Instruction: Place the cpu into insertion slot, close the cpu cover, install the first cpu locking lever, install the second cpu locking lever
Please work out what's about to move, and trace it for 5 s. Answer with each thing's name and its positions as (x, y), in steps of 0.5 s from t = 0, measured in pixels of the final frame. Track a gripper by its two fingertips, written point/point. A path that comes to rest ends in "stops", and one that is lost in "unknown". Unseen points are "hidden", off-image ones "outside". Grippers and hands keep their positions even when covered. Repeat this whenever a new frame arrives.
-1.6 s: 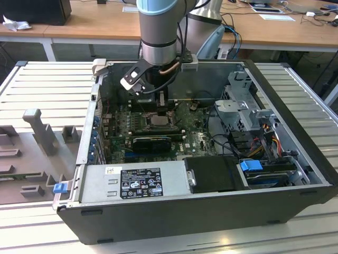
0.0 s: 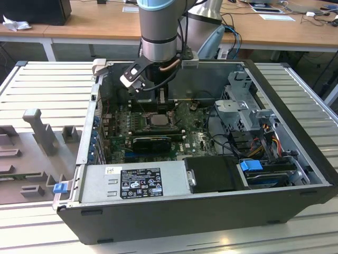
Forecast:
gripper: (162, 114)/(162, 113) (162, 113)/(162, 113) (163, 113)/(163, 113) (164, 113)/(164, 113) (164, 113)/(164, 113) (164, 112)/(164, 111) (164, 111)/(164, 111) (164, 109)/(164, 109) (165, 108)/(165, 108) (167, 106)/(167, 106) (181, 105)/(181, 105)

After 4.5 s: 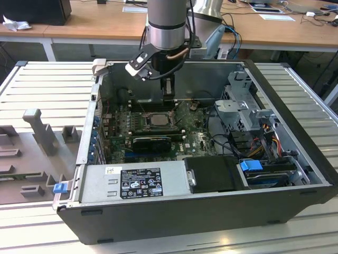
gripper: (167, 106)/(167, 106) (181, 105)/(181, 105) (187, 105)/(187, 104) (192, 105)/(192, 105) (193, 107)/(193, 107) (190, 108)/(190, 108) (189, 108)/(189, 108) stops

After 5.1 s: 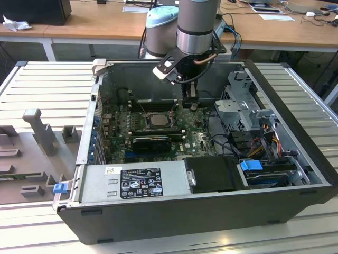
metal CPU socket cover: (175, 110) (175, 110) (174, 110) (174, 110) (173, 110) (172, 110) (166, 113) (160, 116) (160, 119) stops
gripper: (186, 108)/(186, 108) (185, 108)/(185, 108) (184, 108)/(184, 108) (183, 108)/(183, 108) (182, 108)/(182, 108) (181, 108)/(181, 108) (179, 108)/(179, 108) (175, 109)/(175, 109) (172, 112)/(172, 112) (167, 113)/(167, 113) (164, 114)/(164, 114)

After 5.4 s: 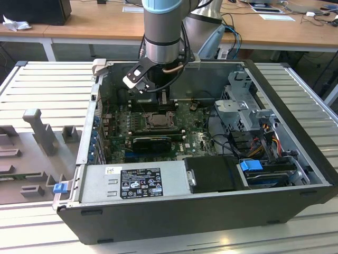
gripper: (162, 114)/(162, 114) (161, 114)/(161, 114) (160, 114)/(160, 114) (160, 113)/(160, 113) (160, 111)/(160, 111) (161, 109)/(161, 108) (161, 103)/(161, 103) stops

